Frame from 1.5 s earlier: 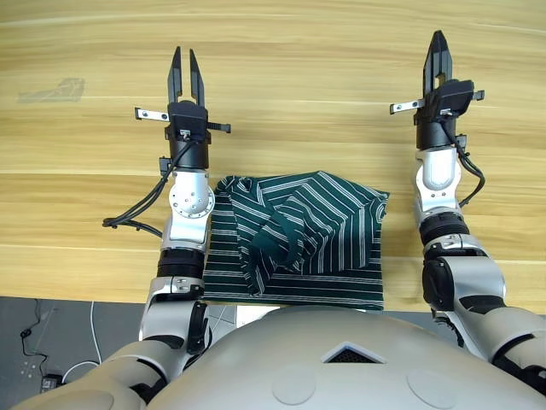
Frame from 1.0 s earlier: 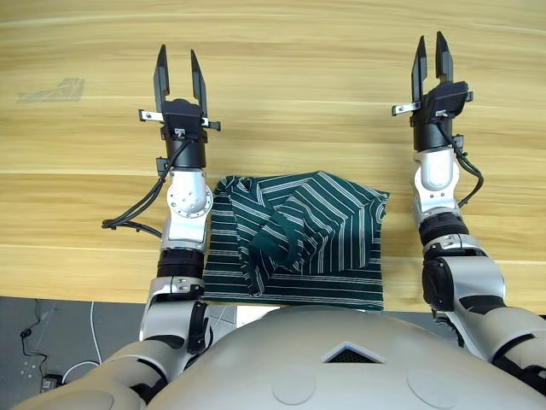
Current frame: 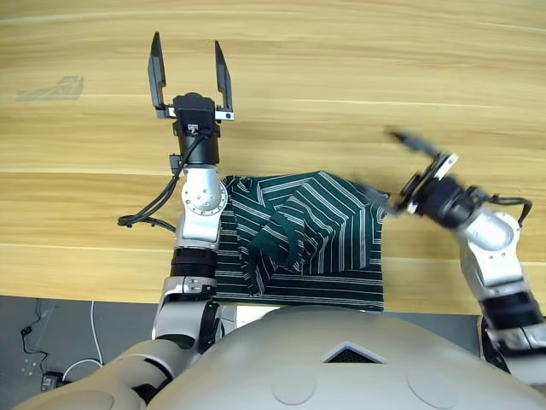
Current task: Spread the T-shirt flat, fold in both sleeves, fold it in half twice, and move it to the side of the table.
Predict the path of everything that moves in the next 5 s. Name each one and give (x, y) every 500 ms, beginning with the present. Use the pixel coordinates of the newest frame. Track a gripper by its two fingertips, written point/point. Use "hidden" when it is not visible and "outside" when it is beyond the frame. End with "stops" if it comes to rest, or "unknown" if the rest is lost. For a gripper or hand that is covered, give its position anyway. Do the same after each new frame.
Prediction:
green striped T-shirt: (295, 241) (295, 241) (295, 241) (295, 241) (296, 237) (296, 235) (296, 235) (296, 234) (297, 233) (298, 200) (303, 74)
left gripper: (157, 32)/(216, 40) (170, 40)/(224, 50) (183, 49)/(233, 61) (182, 52)/(232, 63) (176, 75)/(224, 83) (224, 150)/(261, 172) (274, 205)/(301, 241) (278, 220)/(297, 248) (264, 211)/(271, 219) (245, 173)/(248, 176) outside
right gripper: (355, 184)/(386, 130) (328, 234)/(345, 187) (300, 285)/(304, 243) (298, 265)/(300, 250) (322, 192)/(324, 185) (335, 155)/(338, 148) (334, 157)/(336, 150) (332, 154)/(335, 147) (331, 151)/(333, 144) (343, 143)/(346, 137) outside

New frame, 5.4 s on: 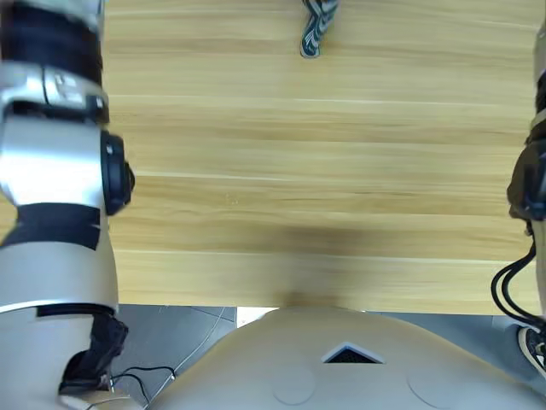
green striped T-shirt: (317, 13) (308, 56) (299, 99) (297, 108) (297, 108) (297, 108) (297, 108) (297, 108) (296, 105) (309, 123) (313, 138)
left gripper: outside outside (267, 167)/(269, 173) (266, 172)/(268, 177) (265, 178)/(266, 182) (267, 180)/(268, 185) (266, 182)/(267, 186) (269, 183)/(270, 186) (263, 179)/(264, 182) (249, 174)/(250, 177) (254, 187)/(259, 201)
right gripper: outside outside (273, 127)/(273, 122) (305, 131)/(311, 113) (339, 139)/(351, 107) (334, 161)/(343, 134) (328, 178)/(336, 155) (327, 163)/(328, 160) (375, 142)/(377, 138) (417, 164)/(418, 160) (436, 181)/(440, 169)

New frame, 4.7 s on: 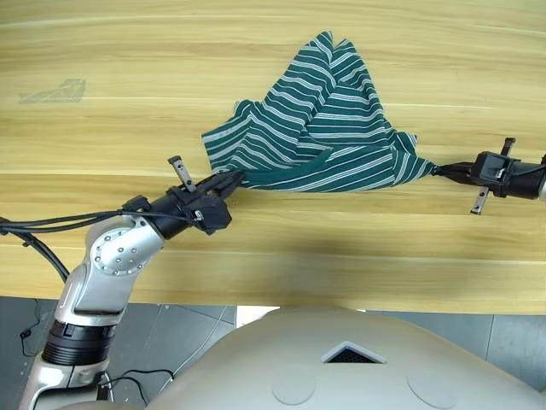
green striped T-shirt: (314, 130) (312, 143) (310, 153) (309, 152) (309, 152) (309, 155) (314, 163) (315, 170) stops
left gripper: (243, 172)/(245, 175) (262, 197)/(269, 219) (272, 179)/(286, 216) (259, 33)/(278, 72) (271, 63)/(284, 98) (264, 78)/(279, 110) (257, 88)/(271, 118) (248, 93)/(263, 122) (234, 83)/(253, 110) (244, 71)/(262, 100) (264, 71)/(279, 102)
right gripper: (433, 173)/(434, 169) (439, 187)/(445, 168) (429, 188)/(438, 156) (371, 155)/(374, 117) (356, 183)/(359, 156) (358, 209)/(362, 197) (378, 228)/(380, 223) (387, 244)/(383, 228) (354, 154)/(374, 121) (334, 92)/(371, 48) (343, 94)/(378, 44)

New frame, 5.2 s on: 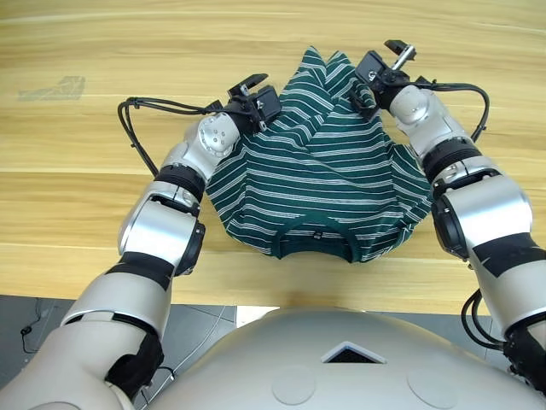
green striped T-shirt: (318, 171) (321, 163) (315, 158) (304, 155) stops
left gripper: (268, 75)/(283, 106) (245, 79)/(263, 109) (226, 81)/(245, 109) (205, 45)/(233, 71) (186, 74)/(215, 88) (171, 161)/(193, 158) (168, 192)/(184, 183) (174, 186)/(184, 180) (180, 179)/(184, 176) (188, 163)/(192, 161) (241, 169)/(244, 168)
right gripper: (351, 92)/(385, 43) (366, 93)/(408, 51) (399, 38)/(451, 22) (423, 9)/(490, 0) (448, 10)/(515, 0) (481, 3)/(537, 0) (493, 0)/(544, 0) (489, 0)/(544, 0) (486, 0)/(544, 0) (479, 0)/(544, 0) (461, 5)/(541, 0)

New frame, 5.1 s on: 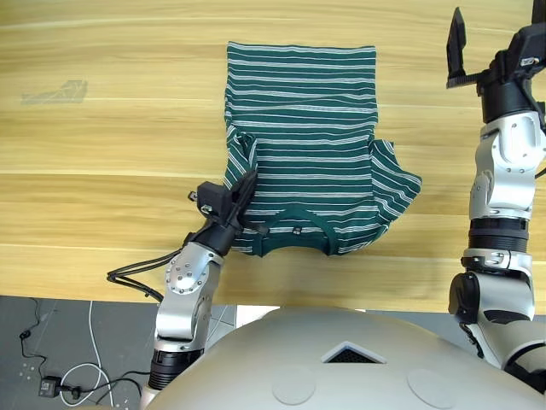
left gripper: (253, 171)/(257, 170) (258, 182)/(269, 188) (254, 171)/(267, 183) (149, 121)/(169, 125) (159, 125)/(176, 129) (178, 136)/(196, 139) (193, 139)/(210, 143) (205, 142)/(223, 147) (205, 142)/(224, 147) (193, 137)/(212, 142) (148, 105)/(171, 111)
right gripper: (457, 7)/(539, 0) (448, 17)/(525, 0) (449, 96)/(479, 100) (412, 180)/(433, 176) (404, 189)/(418, 182) (403, 183)/(410, 179) (381, 188)/(387, 184) (363, 191)/(368, 187) (352, 192)/(361, 183) (345, 193)/(364, 172) (381, 155)/(407, 126)

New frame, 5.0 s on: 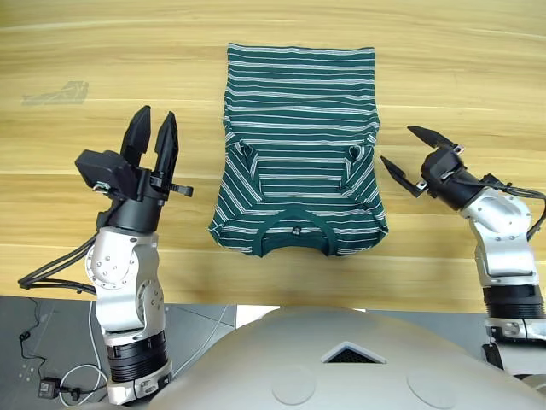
left gripper: (148, 105)/(171, 111) (157, 115)/(178, 120) (171, 122)/(191, 128) (158, 122)/(179, 128) (164, 126)/(184, 131) (169, 135)/(188, 148) (192, 181)/(196, 194) (216, 214)/(211, 225) (229, 214)/(223, 225) (231, 217)/(227, 224) (232, 219)/(229, 223)
right gripper: (381, 155)/(407, 126) (361, 187)/(379, 158) (353, 200)/(367, 169) (359, 202)/(373, 172) (366, 191)/(379, 161) (383, 153)/(409, 114) (392, 195)/(406, 164) (391, 234)/(391, 211) (381, 235)/(380, 215) (375, 232)/(374, 223) (372, 231)/(371, 227)

